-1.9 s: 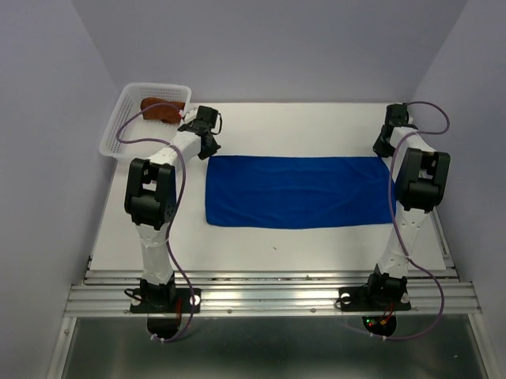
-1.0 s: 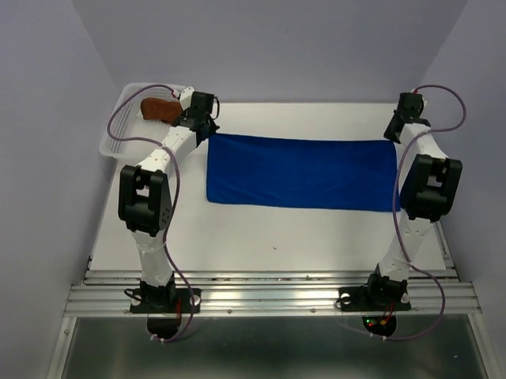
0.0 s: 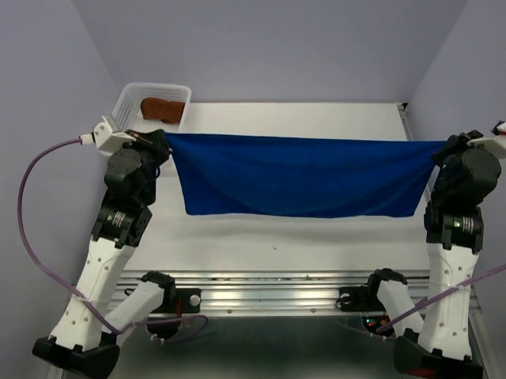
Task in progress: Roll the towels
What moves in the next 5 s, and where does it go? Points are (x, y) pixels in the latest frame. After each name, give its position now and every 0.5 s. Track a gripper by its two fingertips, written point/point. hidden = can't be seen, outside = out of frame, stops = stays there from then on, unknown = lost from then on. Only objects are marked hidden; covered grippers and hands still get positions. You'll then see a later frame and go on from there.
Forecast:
blue towel: (303, 175) (301, 188) (305, 157) (306, 164) (306, 168) stops
robot's left gripper: (162, 130)/(162, 130) (206, 137)/(206, 137) (213, 124)/(213, 124) (207, 142)/(207, 142) (205, 153)/(205, 153) (207, 162)/(207, 162) (203, 176)/(207, 173) (195, 168)/(216, 155) (219, 166)/(239, 156) (213, 165)/(233, 155) (214, 164)/(235, 155)
robot's right gripper: (458, 135)/(458, 135) (400, 148)/(400, 148) (396, 128)/(396, 128) (401, 144)/(401, 144) (404, 156)/(404, 156) (402, 162)/(402, 162) (403, 176)/(414, 183) (393, 160)/(416, 172) (372, 163)/(389, 176) (379, 165)/(399, 177) (384, 162)/(405, 170)

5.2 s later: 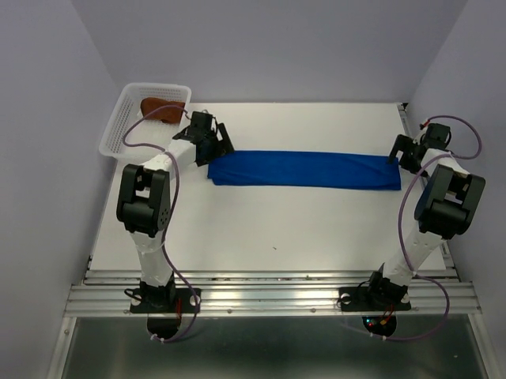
blue towel: (304, 169) (305, 169) (309, 169) (311, 167) (290, 165) (273, 164) (265, 163) stops
robot's left gripper: (212, 161)/(232, 152) (204, 159)/(225, 149) (217, 167)/(223, 164) (225, 169)/(225, 169) (225, 169)/(225, 169) (225, 169)/(225, 169) (224, 168)/(224, 168) (221, 168)/(221, 168) (211, 154)/(211, 154) (243, 152)/(244, 151) (237, 161)/(238, 161)
robot's right gripper: (388, 162)/(410, 171) (390, 172)/(404, 177) (401, 174)/(401, 174) (401, 153)/(401, 153) (333, 135)/(333, 135) (267, 139)/(267, 139) (242, 140)/(242, 140) (230, 154)/(231, 154) (222, 154)/(239, 156) (283, 136)/(300, 143) (285, 151)/(301, 156)

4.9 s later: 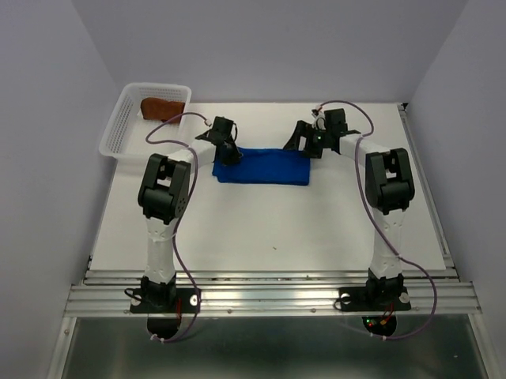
robot's left gripper: (238, 161)/(238, 161) (261, 141)/(261, 141) (269, 143)/(274, 142) (242, 131)/(265, 126) (216, 170)/(238, 162) (215, 175)/(238, 166) (213, 175)/(236, 166) (210, 177)/(233, 168) (212, 184)/(235, 177) (235, 199)/(256, 197) (238, 199)/(259, 197)
robot's right gripper: (284, 150)/(301, 156) (275, 200)/(295, 199) (268, 208)/(287, 199) (272, 209)/(288, 193) (285, 214)/(299, 194) (293, 202)/(298, 193) (285, 205)/(285, 205) (276, 201)/(276, 201) (277, 197)/(277, 197) (280, 192)/(280, 192) (276, 193)/(277, 191)

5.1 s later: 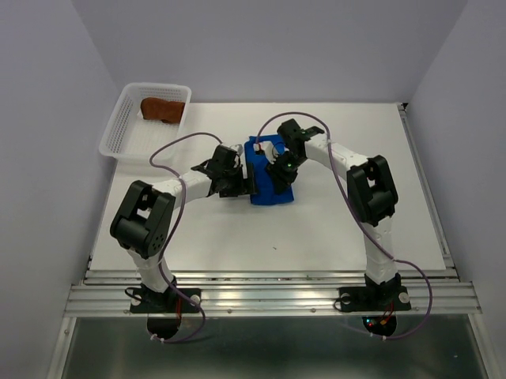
blue towel: (269, 170) (270, 170) (271, 170) (270, 170) (270, 170) (269, 174) (269, 179) (268, 183) stops
robot's left gripper: (238, 194)/(258, 192) (237, 192)/(256, 190) (238, 191)/(257, 189) (240, 190)/(257, 186) (240, 190)/(257, 185) (233, 196)/(253, 191) (222, 206)/(244, 199) (238, 210)/(257, 201) (258, 210)/(258, 210) (257, 208)/(257, 208) (251, 209)/(251, 209)
robot's right gripper: (275, 194)/(278, 189) (283, 192)/(290, 180) (277, 172)/(283, 154) (289, 197)/(289, 176) (289, 207)/(287, 190) (284, 199)/(284, 199) (278, 208)/(278, 208) (279, 216)/(278, 216) (282, 220)/(280, 209) (291, 220)/(286, 200) (281, 220)/(276, 203)

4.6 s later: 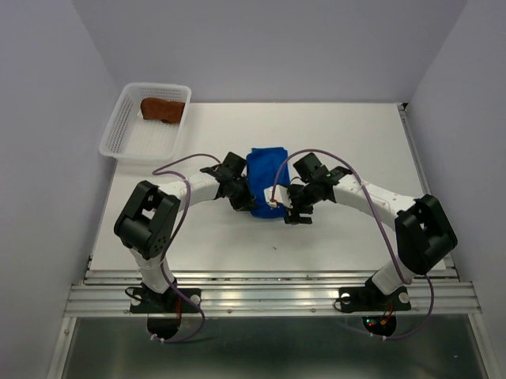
blue towel: (268, 182) (266, 184) (264, 185) (262, 187) (261, 186) (261, 187) (262, 187) (256, 183) (251, 178) (250, 179) (248, 181)
robot's left gripper: (257, 209)/(257, 209) (251, 209)/(251, 209) (251, 212)/(251, 212) (242, 214)/(254, 201) (221, 201)/(239, 187) (230, 211)/(249, 204) (242, 211)/(246, 210) (247, 199)/(247, 199) (235, 196)/(235, 196) (236, 202)/(236, 202) (234, 202)/(234, 201)
robot's right gripper: (291, 223)/(286, 203) (279, 222)/(275, 206) (276, 220)/(274, 212) (271, 218)/(271, 218) (271, 216)/(271, 216) (270, 216)/(270, 216) (271, 217)/(270, 214) (264, 192)/(265, 174) (258, 191)/(270, 169) (252, 213)/(260, 191) (256, 206)/(256, 206)

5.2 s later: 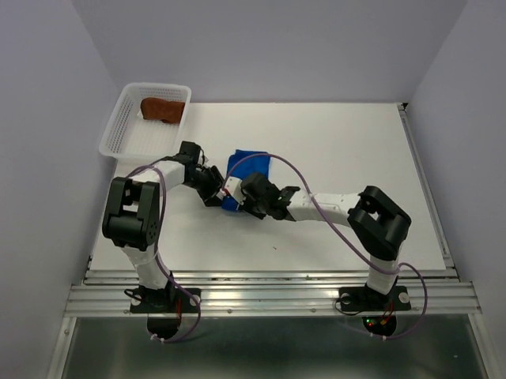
blue towel: (246, 182) (247, 191) (244, 189) (244, 189) (246, 186) (248, 185) (248, 187) (251, 187) (255, 187) stops
robot's left gripper: (226, 204)/(235, 195) (207, 192)/(225, 178) (212, 206)/(230, 195) (218, 206)/(230, 198) (226, 198)/(226, 198) (225, 198)/(225, 198) (228, 201)/(228, 201) (223, 202)/(233, 193) (214, 187)/(229, 175) (224, 194)/(242, 184) (225, 201)/(242, 191)
robot's right gripper: (252, 206)/(252, 206) (250, 213)/(250, 213) (245, 211)/(245, 211) (246, 211)/(246, 211) (245, 205)/(253, 199) (243, 214)/(251, 198) (249, 216)/(254, 201) (254, 206)/(254, 205) (255, 211)/(256, 211) (251, 207)/(252, 207) (251, 206)/(251, 206)

